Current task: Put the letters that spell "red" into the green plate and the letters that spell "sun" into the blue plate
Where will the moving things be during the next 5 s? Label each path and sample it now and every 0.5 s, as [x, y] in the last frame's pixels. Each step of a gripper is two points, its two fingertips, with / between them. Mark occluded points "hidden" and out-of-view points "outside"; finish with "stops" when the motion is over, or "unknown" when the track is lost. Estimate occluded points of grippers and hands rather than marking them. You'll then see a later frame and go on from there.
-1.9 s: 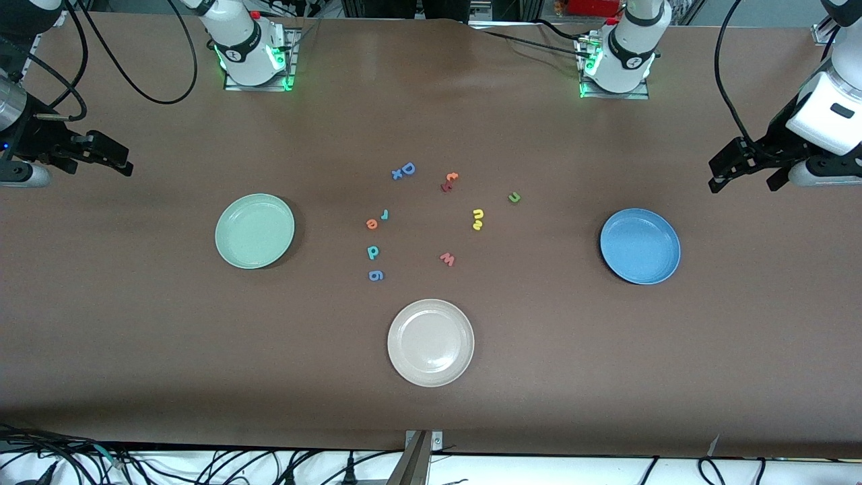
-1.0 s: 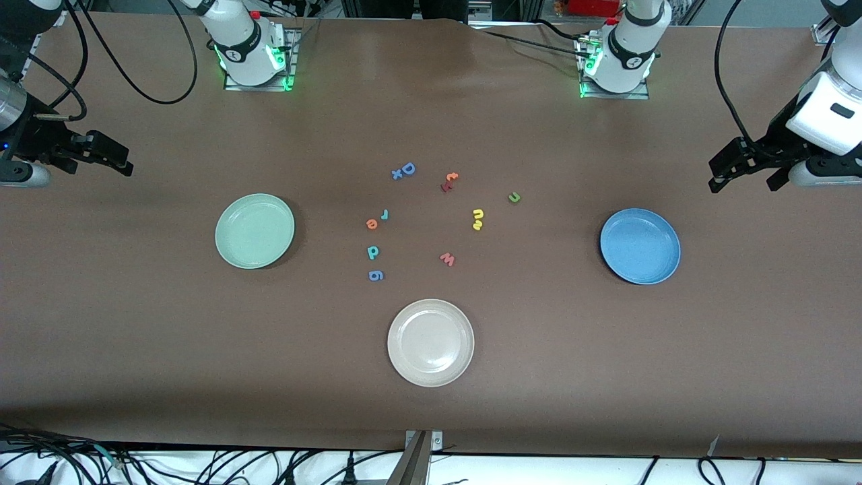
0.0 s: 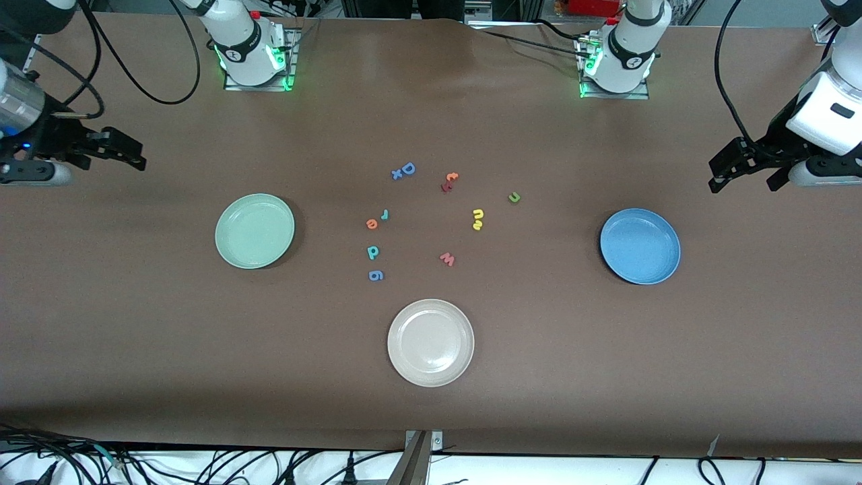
robot's left gripper: [712, 188]/[766, 186] [713, 189]/[767, 187] [712, 190]/[766, 189] [712, 191]/[766, 189] [712, 191]/[766, 189] [710, 190]/[764, 189] [705, 188]/[759, 187] [675, 181]/[727, 185] [613, 210]/[656, 216] [548, 202]/[584, 211] [521, 198]/[551, 216]
robot's right gripper: [90, 165]/[141, 166] [190, 177]/[236, 170] [275, 221]/[316, 218] [330, 235]/[362, 235] [357, 248]/[377, 247] [363, 254]/[383, 252] [367, 254]/[381, 253] [365, 257]/[374, 256] [313, 254]/[323, 253] [263, 240]/[273, 238] [249, 229]/[259, 227]

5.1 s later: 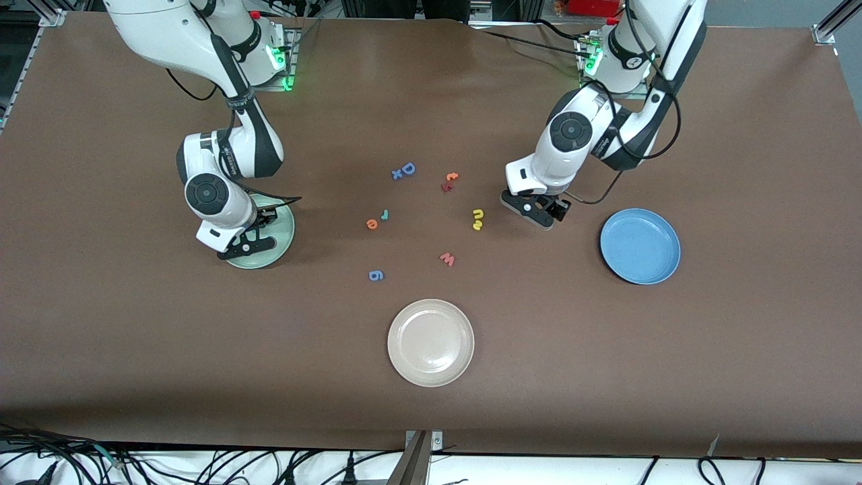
robot's left gripper: [518, 199]/[547, 217] [511, 196]/[538, 215] [512, 187]/[537, 206] [507, 184]/[531, 203] [502, 189]/[524, 208] [501, 190]/[523, 210] [502, 189]/[524, 209] [506, 188]/[527, 207] [507, 189]/[526, 206] stops
robot's right gripper: [250, 227]/[260, 225] [239, 231]/[266, 225] [263, 221]/[292, 221] [312, 214]/[337, 225] [353, 223]/[367, 240] [364, 220]/[377, 236] [363, 219]/[376, 235] [367, 223]/[373, 230] [341, 222]/[349, 229] [277, 228]/[288, 232] [263, 222]/[273, 226]

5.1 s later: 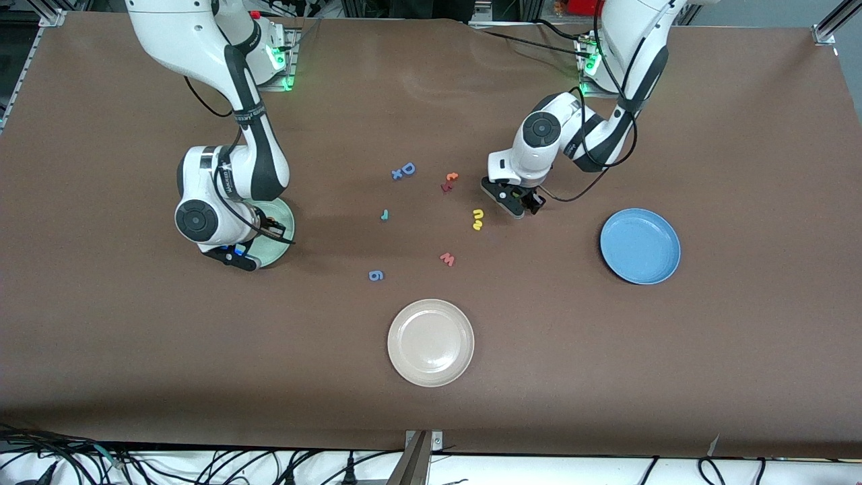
robot's left gripper: [509, 195]/[522, 206] [511, 198]/[520, 206] [524, 212]/[535, 219] [577, 229]/[588, 237] [629, 237]/[640, 245] [623, 244]/[633, 252] [619, 243]/[646, 264] [585, 239]/[614, 263] [531, 229]/[563, 247] [493, 219]/[527, 223] [486, 216]/[522, 214]
robot's right gripper: [263, 221]/[273, 225] [257, 219]/[283, 229] [291, 214]/[324, 225] [342, 212]/[376, 219] [364, 219]/[385, 222] [373, 216]/[392, 218] [376, 218]/[392, 220] [381, 219]/[387, 220] [377, 219]/[383, 220] [319, 229]/[326, 229] [243, 239]/[249, 237]

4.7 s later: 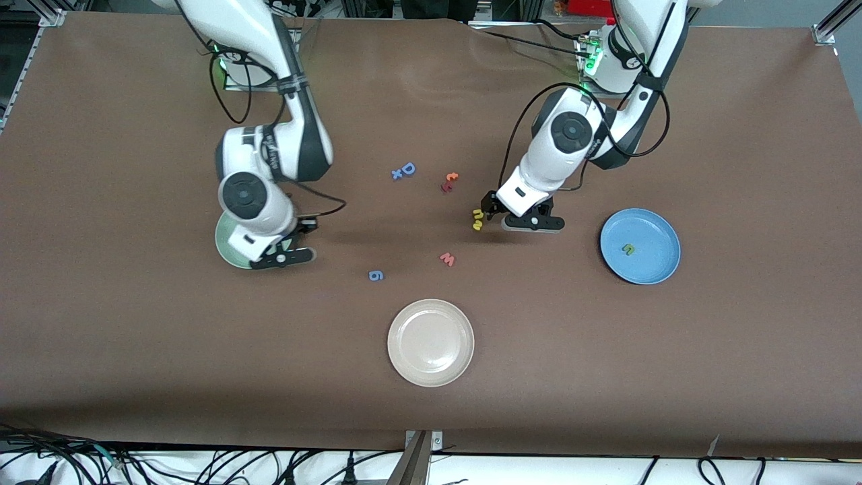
robot's left gripper: [489, 216]/[524, 218] [479, 216]/[514, 213] [472, 213]/[505, 209] [471, 212]/[502, 209] [470, 214]/[494, 212] [472, 215]/[486, 214] [475, 217]/[485, 216] [498, 225]/[508, 226] [584, 250]/[595, 254] [643, 251]/[653, 256] [637, 247]/[647, 254]
robot's right gripper: [288, 235]/[295, 234] [225, 238]/[232, 237] [232, 236]/[240, 235] [220, 241]/[252, 235] [186, 234]/[226, 226] [174, 228]/[216, 218] [141, 205]/[189, 201] [79, 168]/[129, 168] [78, 167]/[129, 166] stops

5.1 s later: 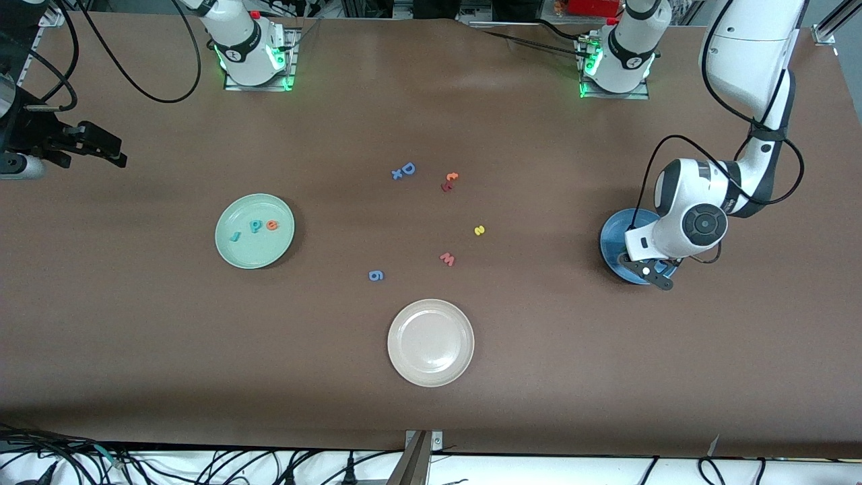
robot's left gripper: [635, 247]/[648, 255] [595, 244]/[624, 262] [515, 224]/[546, 237] [477, 220]/[503, 239] [472, 218]/[493, 234] [472, 219]/[486, 231] [476, 223]/[484, 230] [477, 228]/[483, 233] [539, 257]/[545, 263] [619, 261]/[625, 268] [617, 245]/[628, 258]

